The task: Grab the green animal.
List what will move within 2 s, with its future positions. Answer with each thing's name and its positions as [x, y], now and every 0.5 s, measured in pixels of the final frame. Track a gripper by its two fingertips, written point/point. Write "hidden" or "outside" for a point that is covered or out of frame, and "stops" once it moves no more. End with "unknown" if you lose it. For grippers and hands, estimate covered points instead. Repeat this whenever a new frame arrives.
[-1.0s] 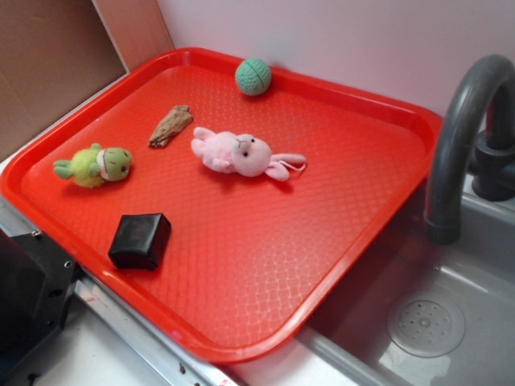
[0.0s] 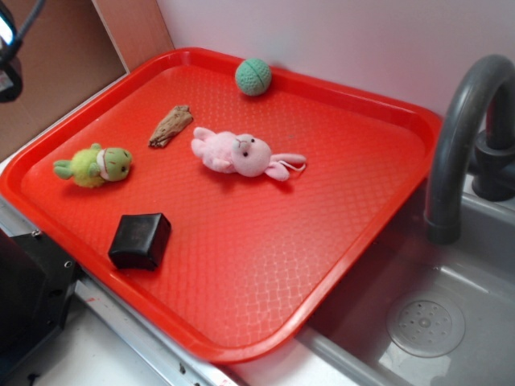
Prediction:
robot's right gripper: [2, 51]/[12, 87] [35, 85]/[32, 125] [60, 136]/[63, 176] [87, 158]/[89, 200] [90, 171]/[92, 200]

